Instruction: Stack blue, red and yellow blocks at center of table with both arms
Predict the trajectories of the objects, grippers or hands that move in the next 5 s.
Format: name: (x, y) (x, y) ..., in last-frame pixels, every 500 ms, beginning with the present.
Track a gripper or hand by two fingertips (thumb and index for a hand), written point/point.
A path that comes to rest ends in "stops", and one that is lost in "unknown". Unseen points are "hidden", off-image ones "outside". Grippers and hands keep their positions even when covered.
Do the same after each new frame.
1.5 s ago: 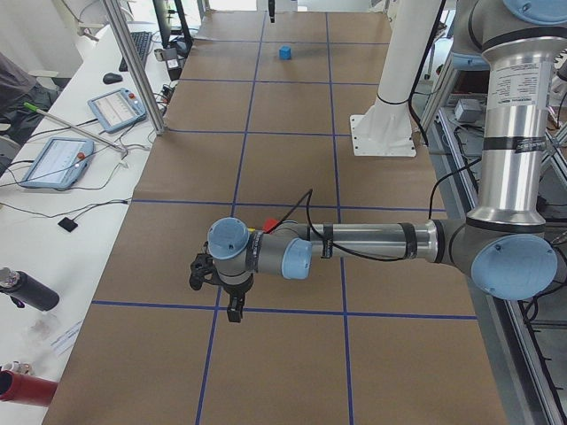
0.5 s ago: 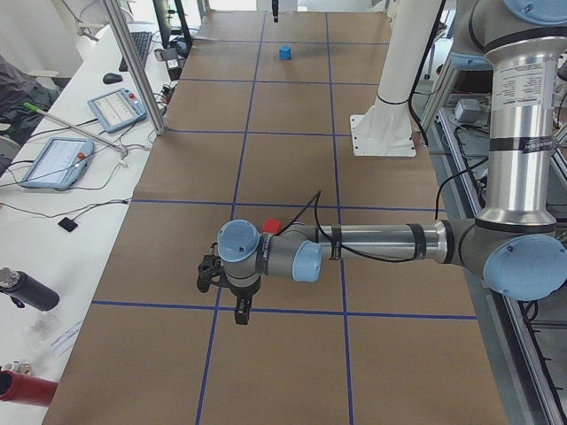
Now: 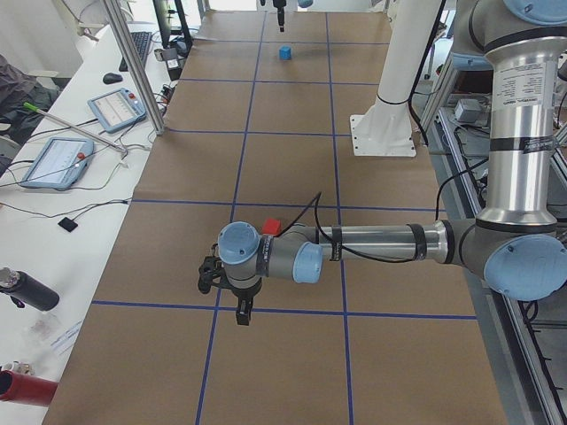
blue block: (284, 53) (284, 53) (284, 53) (281, 53) (275, 53) (270, 53) (267, 72) (267, 102) (267, 117) (268, 125) (268, 127)
robot's left gripper: (246, 318)/(252, 287) (245, 316)/(251, 285) (244, 314)/(250, 283) (244, 313)/(250, 282) (244, 313)/(251, 282) (243, 308)/(249, 278) (241, 300)/(249, 270) (243, 302)/(250, 272) stops
robot's right gripper: (283, 34)/(284, 27) (285, 48)/(289, 40) (282, 54)/(288, 47) (282, 56)/(288, 49) (284, 57)/(288, 52) (274, 56)/(278, 52) (264, 68)/(267, 64) (267, 104)/(270, 99) (268, 125)/(269, 118) (268, 129)/(269, 122) (268, 131)/(270, 124)

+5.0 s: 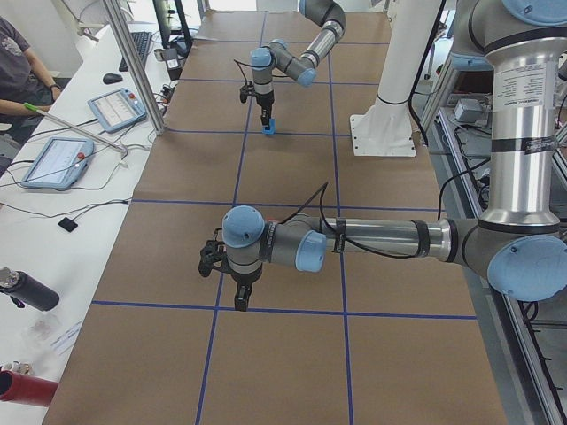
red block: (271, 229) hidden hidden hidden hidden hidden (271, 229) (271, 229) (271, 229) (271, 198) (270, 150)
robot's left gripper: (244, 305)/(251, 274) (244, 304)/(251, 274) (244, 304)/(251, 273) (248, 272)/(252, 245) (264, 243)/(270, 221) (270, 238)/(278, 218) (269, 238)/(279, 219) (267, 238)/(278, 219) (267, 238)/(276, 223) (270, 219)/(275, 208) (270, 154)/(271, 144)
robot's right gripper: (268, 131)/(270, 124) (269, 133)/(270, 126) (269, 134)/(271, 126) (263, 125)/(266, 115) (263, 105)/(266, 96) (264, 103)/(267, 94) (265, 100)/(268, 91) (267, 98)/(269, 89) (267, 98)/(270, 89) (266, 95)/(269, 87) (270, 77)/(271, 69)

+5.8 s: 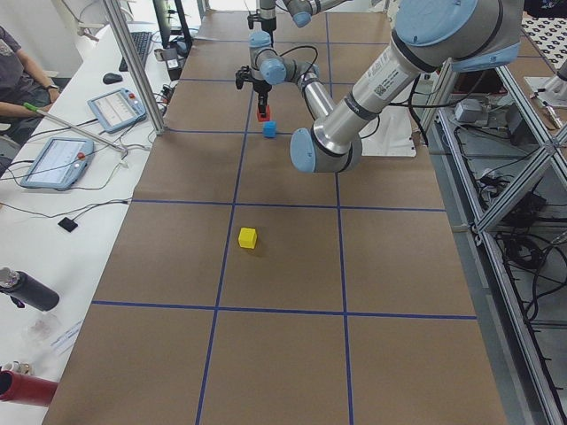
person's hand with wristwatch: (51, 97)/(54, 103) (51, 97)/(54, 103) (80, 76)/(86, 75) (112, 53)/(120, 47) (134, 43)/(144, 39) outside outside outside outside outside (42, 84)/(48, 88)
robot's left gripper: (264, 118)/(265, 110) (264, 120)/(266, 113) (267, 122)/(269, 115) (267, 123)/(269, 116) (267, 123)/(269, 116) (267, 123)/(269, 116) (267, 124)/(269, 116) (267, 124)/(269, 117) (267, 124)/(270, 112) (265, 120)/(269, 107) (247, 165)/(255, 150)

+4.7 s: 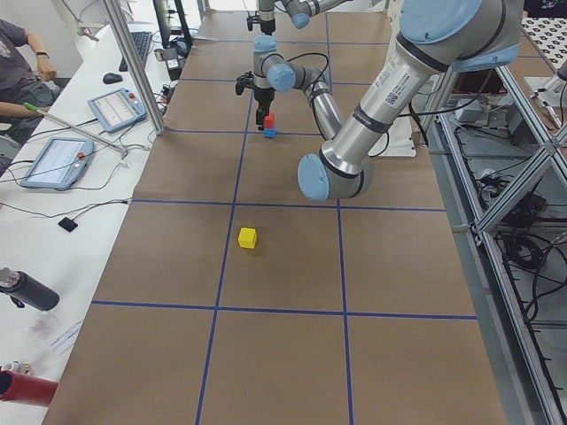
yellow block: (247, 238) (247, 238) (247, 238) (247, 238) (247, 238) (247, 238) (247, 238) (247, 238) (250, 228) (254, 196) (259, 152)
person's hand with wristwatch: (40, 74)/(46, 81) (43, 85)/(50, 90) (46, 88)/(54, 92) stops
robot's left gripper: (260, 131)/(266, 118) (239, 194)/(249, 177) (234, 238)/(244, 218) (236, 247)/(246, 227) (238, 245)/(247, 225) (237, 247)/(244, 226) (236, 249)/(241, 227) (242, 246)/(247, 225) (248, 239)/(251, 227) (245, 190)/(247, 179) (265, 139)/(266, 129)

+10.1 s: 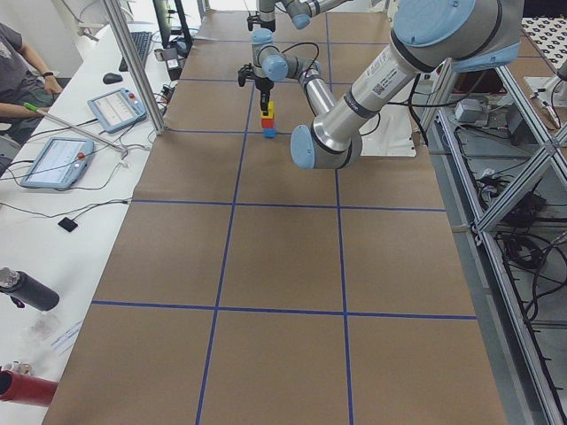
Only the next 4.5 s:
robot's left gripper: (266, 116)/(267, 108) (267, 116)/(268, 108) (267, 116)/(269, 103) (271, 121)/(275, 108) (259, 171)/(270, 154) (236, 238)/(249, 216) (222, 266)/(233, 239) (227, 272)/(235, 243) (237, 280)/(245, 251) (237, 280)/(245, 251)
robot's right gripper: (270, 59)/(270, 49) (270, 59)/(270, 49) (270, 59)/(270, 49) (270, 58)/(270, 49) (270, 52)/(270, 43) (274, 26)/(274, 20) (277, 19)/(276, 13) (274, 19)/(273, 12) stops

